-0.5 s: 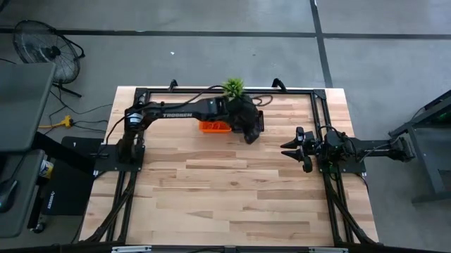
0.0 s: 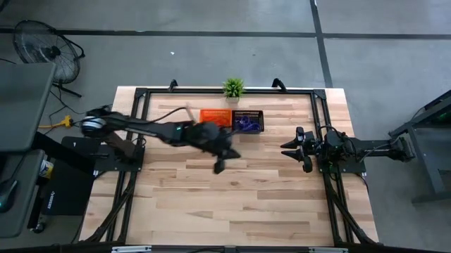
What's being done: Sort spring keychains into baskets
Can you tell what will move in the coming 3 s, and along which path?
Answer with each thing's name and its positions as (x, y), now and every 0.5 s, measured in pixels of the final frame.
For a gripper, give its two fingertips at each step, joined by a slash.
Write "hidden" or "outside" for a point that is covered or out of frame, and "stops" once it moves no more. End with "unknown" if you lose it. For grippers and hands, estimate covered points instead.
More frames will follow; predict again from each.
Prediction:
robot's left gripper: (242, 155)/(242, 155) (211, 154)/(211, 154) (192, 157)/(192, 157) (184, 157)/(184, 157) (179, 152)/(179, 152) stops

